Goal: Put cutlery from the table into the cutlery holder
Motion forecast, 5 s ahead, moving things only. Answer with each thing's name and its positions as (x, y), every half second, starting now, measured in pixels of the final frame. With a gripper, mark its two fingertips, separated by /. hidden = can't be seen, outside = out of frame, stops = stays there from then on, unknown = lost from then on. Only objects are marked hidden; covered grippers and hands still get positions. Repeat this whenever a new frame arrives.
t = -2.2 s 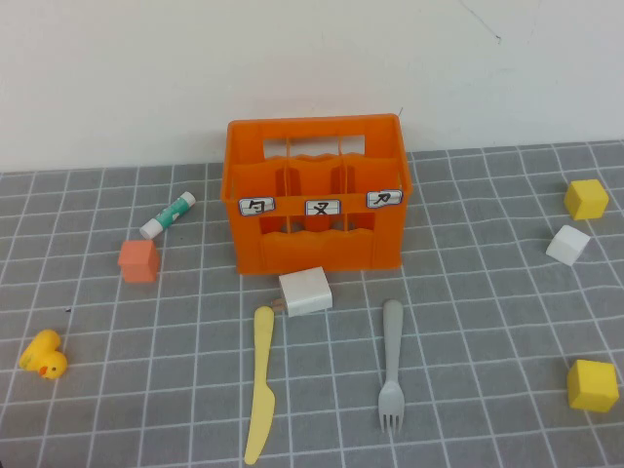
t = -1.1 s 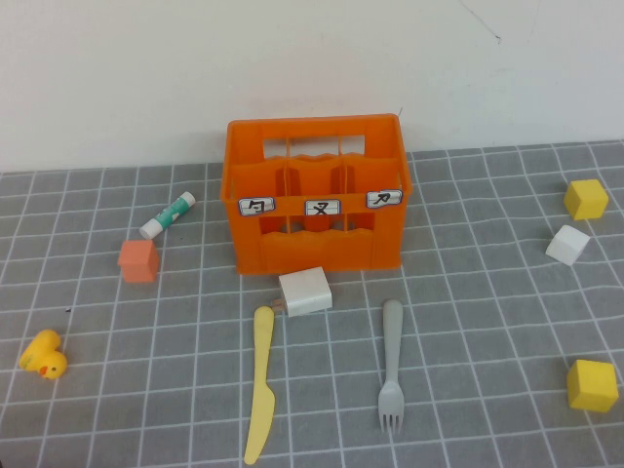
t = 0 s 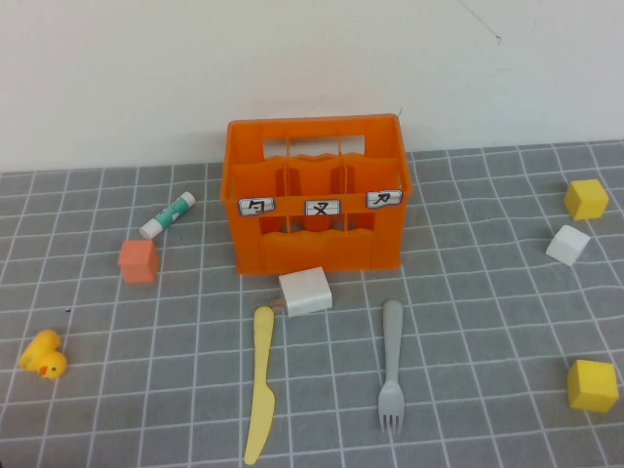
robot's left gripper: outside outside outside outside outside outside outside (5, 384)/(5, 384) (153, 264)/(153, 264) (251, 327)/(251, 327) (249, 337)/(276, 345)

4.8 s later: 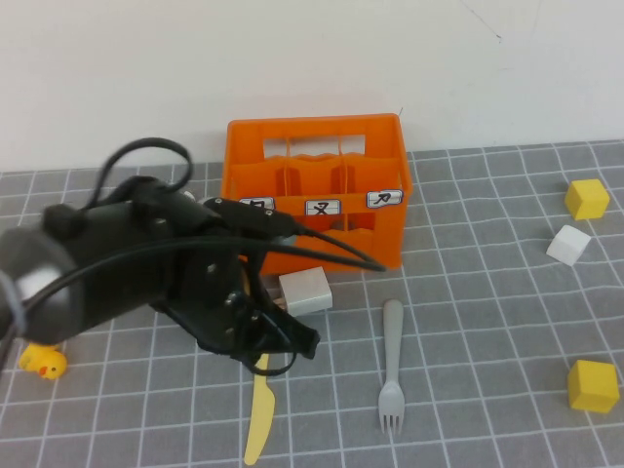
yellow plastic knife: (260, 386) (261, 386) (262, 386) (263, 385) (259, 383) (245, 382) (229, 383) stops
robot's left gripper: (252, 347)/(257, 348) (259, 336)/(293, 345) (255, 349)/(288, 357) (250, 342)/(284, 346) (249, 340)/(275, 342) (256, 343)/(270, 344) (239, 331)/(244, 332) (233, 288)/(234, 288) (230, 334)/(256, 339) (236, 335)/(263, 338) (237, 335)/(257, 338)

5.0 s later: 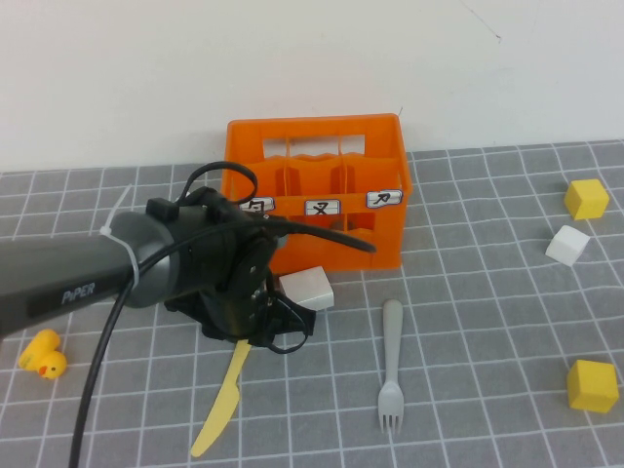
yellow plastic knife: (227, 382) (212, 389) (207, 391) (206, 392) (206, 392) (205, 392) (199, 392) (195, 360) (207, 244) (242, 130) (295, 82)
robot's left gripper: (237, 335)/(257, 338) (226, 339)/(240, 341) (218, 304)/(218, 304) (207, 315)/(221, 315) (203, 346)/(230, 348) (206, 354)/(229, 356) (210, 356)/(222, 358) (208, 319)/(220, 321) (210, 203)/(223, 204) (233, 59)/(247, 60) (264, 34)/(276, 33)

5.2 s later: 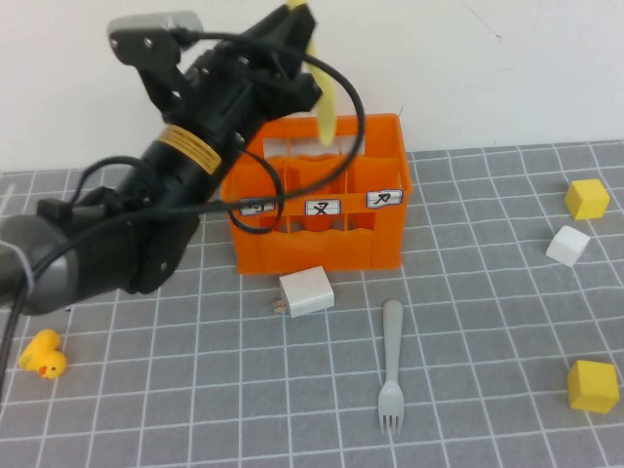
yellow plastic knife: (316, 62) (343, 100) (365, 104) (375, 109) (369, 142) (359, 177) stops
robot's left gripper: (297, 14)/(307, 13) (339, 90)/(347, 89) (353, 66)/(361, 65) (328, 51)/(329, 51) (384, 50)/(384, 50) outside (156, 100)/(156, 100) (133, 293)/(133, 293) (116, 306)/(116, 306) (92, 315)/(92, 315) outside

